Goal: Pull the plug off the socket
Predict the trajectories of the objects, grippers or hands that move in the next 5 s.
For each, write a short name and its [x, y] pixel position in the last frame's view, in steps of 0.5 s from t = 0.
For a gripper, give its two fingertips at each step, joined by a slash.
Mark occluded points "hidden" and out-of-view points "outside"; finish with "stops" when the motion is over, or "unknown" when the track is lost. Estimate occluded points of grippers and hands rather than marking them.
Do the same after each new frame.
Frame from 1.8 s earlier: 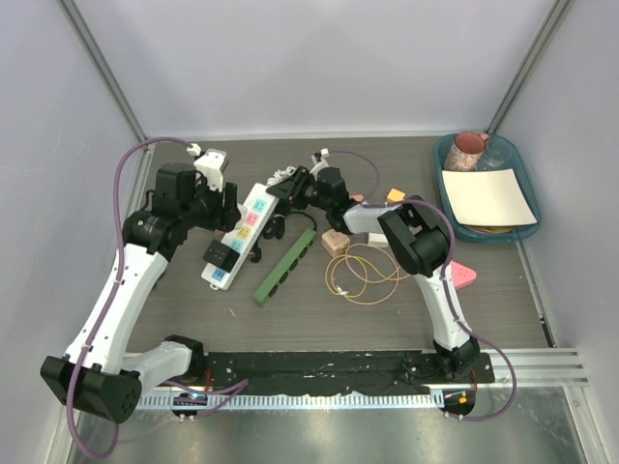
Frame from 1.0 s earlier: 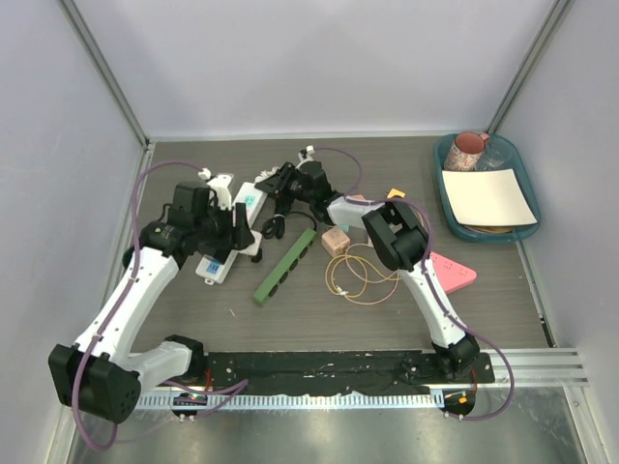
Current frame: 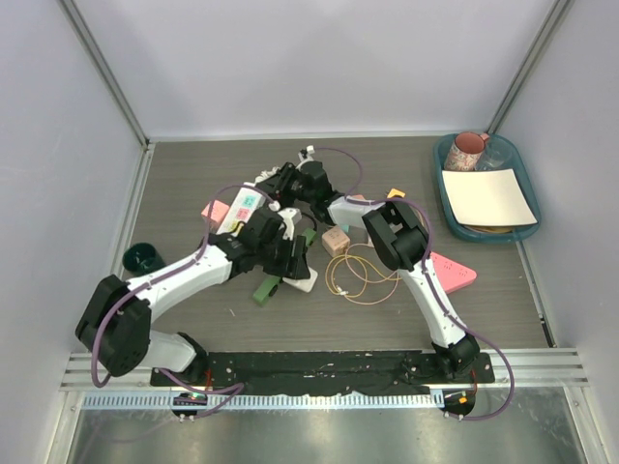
white cube plug adapter: [303, 278] [293, 290] [286, 298] stops
robot's left gripper: [291, 271]/[308, 275] [286, 260]/[315, 268] [224, 220]/[260, 224] [186, 241]/[218, 227] [198, 256]/[221, 229] [208, 259]/[223, 240] [210, 258]/[222, 241] [200, 256]/[215, 240] [203, 253]/[217, 236] [199, 250]/[215, 234] [201, 248]/[216, 232]
robot's right gripper: [257, 189]/[262, 193] [259, 190]/[264, 194] [262, 192]/[267, 196] [263, 192]/[268, 195] [264, 194]/[269, 198] [265, 197]/[270, 200] [267, 196]/[273, 199] [266, 199]/[272, 202] [264, 190]/[271, 192] [265, 191]/[273, 193] [263, 186]/[272, 187]

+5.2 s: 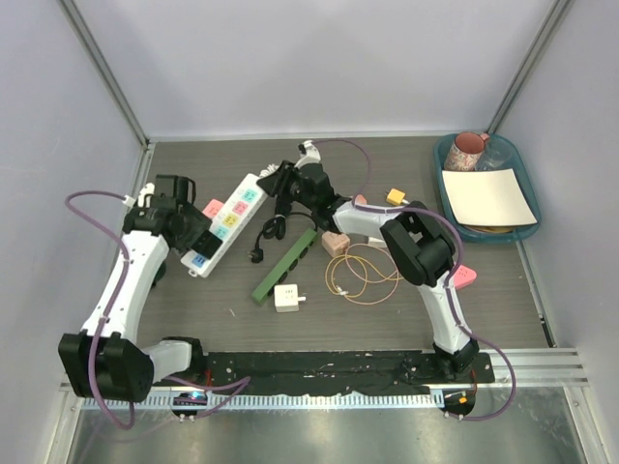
white power strip with coloured sockets: [225, 225] [228, 239] [230, 239] [237, 234] [237, 230] [237, 229] [238, 229] [240, 232] stops
robot's left gripper: [191, 245]/[206, 227] [189, 249]/[205, 233] [195, 251]/[210, 235] [199, 246]/[214, 230] [199, 241]/[213, 225] [197, 240]/[212, 224] [200, 240]/[214, 224] [202, 243]/[217, 227] [205, 244]/[219, 229] [202, 239]/[218, 225] [198, 236]/[215, 223]
robot's right gripper: [262, 185]/[271, 186] [277, 195]/[278, 195] [271, 194]/[280, 193] [272, 197]/[286, 199] [286, 219]/[300, 221] [276, 222]/[289, 224] [304, 229]/[309, 229] [278, 202]/[288, 202] [252, 222]/[253, 223] stops

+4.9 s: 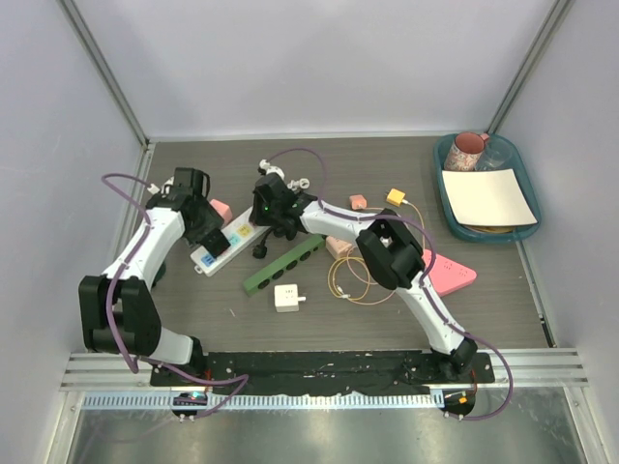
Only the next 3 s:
black cube plug adapter: [215, 243] [201, 209] [211, 180] [243, 180] [246, 184] stops
robot's left gripper: [200, 241]/[217, 227] [186, 208]/[203, 193] [197, 178]/[213, 165] [232, 177]/[245, 165] [232, 184]/[252, 165] [211, 168]/[242, 156] [248, 213]/[278, 219]
robot's right gripper: [254, 221]/[255, 221] [252, 221]/[256, 221] [259, 217]/[286, 213] [277, 213]/[306, 207] [282, 217]/[311, 210] [319, 218]/[352, 212] [366, 233]/[398, 236]

